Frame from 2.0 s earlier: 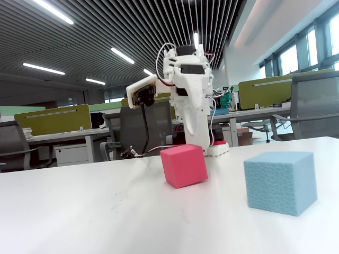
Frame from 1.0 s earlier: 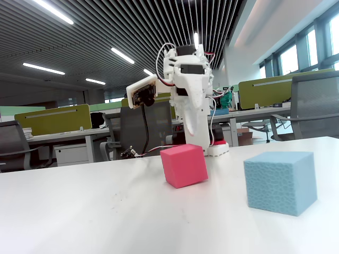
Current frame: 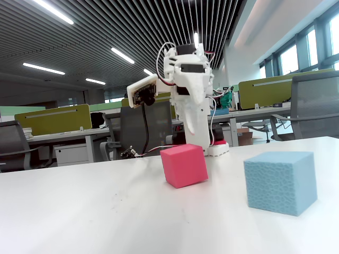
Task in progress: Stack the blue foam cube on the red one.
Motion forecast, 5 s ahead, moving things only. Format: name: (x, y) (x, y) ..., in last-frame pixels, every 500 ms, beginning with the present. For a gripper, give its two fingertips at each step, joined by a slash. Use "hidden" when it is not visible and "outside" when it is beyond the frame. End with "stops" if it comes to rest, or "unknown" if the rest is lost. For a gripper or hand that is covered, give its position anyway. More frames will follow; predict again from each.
blue foam cube: (280, 182) (280, 182) (280, 182) (280, 182) (280, 182) (279, 182) (275, 176) (269, 151) (237, 138) (205, 125) (180, 119)
white robot gripper: (193, 134)/(199, 104) (192, 89)/(202, 56) (206, 107)/(239, 78) (221, 125)/(276, 100) (238, 150)/(303, 139) (248, 173)/(308, 171) (250, 169)/(302, 170) (243, 146)/(291, 144) (220, 135)/(251, 132) (197, 123)/(211, 120) (178, 119)/(179, 115)

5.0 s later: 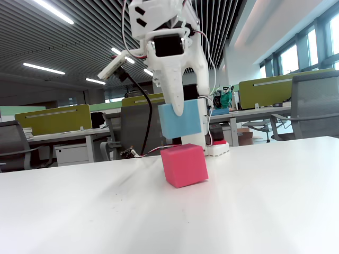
blue foam cube: (180, 119) (177, 129) (176, 134) stops
white robot gripper: (178, 119)/(179, 115) (175, 128)/(176, 125) (174, 134)/(174, 132) (173, 134)/(172, 133) (173, 122)/(173, 112) (174, 99)/(186, 74) (202, 109)/(213, 98) (210, 128)/(219, 115) (209, 131)/(218, 118) (208, 134)/(217, 119) (204, 133)/(211, 117)

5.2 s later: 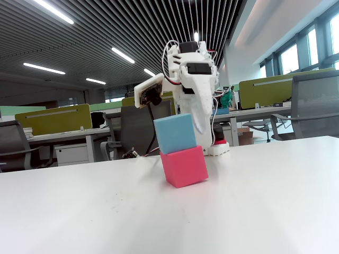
white robot gripper: (202, 133)/(208, 116) (203, 131)/(210, 112) (203, 135)/(209, 117) (203, 139)/(207, 123) (203, 138)/(208, 121) (204, 133)/(210, 114) (204, 132)/(210, 111) (204, 131)/(210, 107) (204, 131)/(210, 105) (206, 132)/(212, 105) (208, 134)/(216, 107)

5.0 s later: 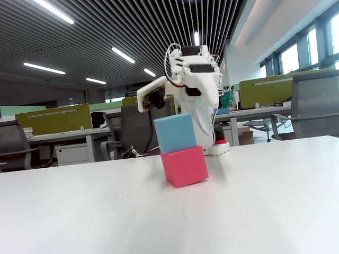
white robot gripper: (208, 134)/(216, 107) (209, 135)/(217, 110) (210, 133)/(217, 112) (201, 111)/(208, 86) (190, 85)/(195, 52) (182, 85)/(181, 49) (181, 88)/(179, 54) (181, 90)/(179, 56) (181, 92)/(180, 60) (180, 93)/(178, 61) (180, 94)/(177, 62)

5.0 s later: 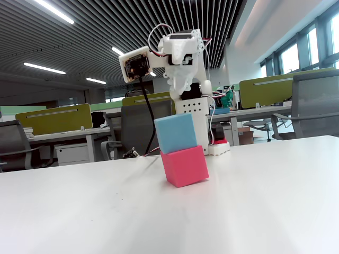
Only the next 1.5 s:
white robot gripper: (180, 94)/(177, 62) (179, 96)/(176, 66) (179, 99)/(176, 70) (179, 100)/(175, 72)

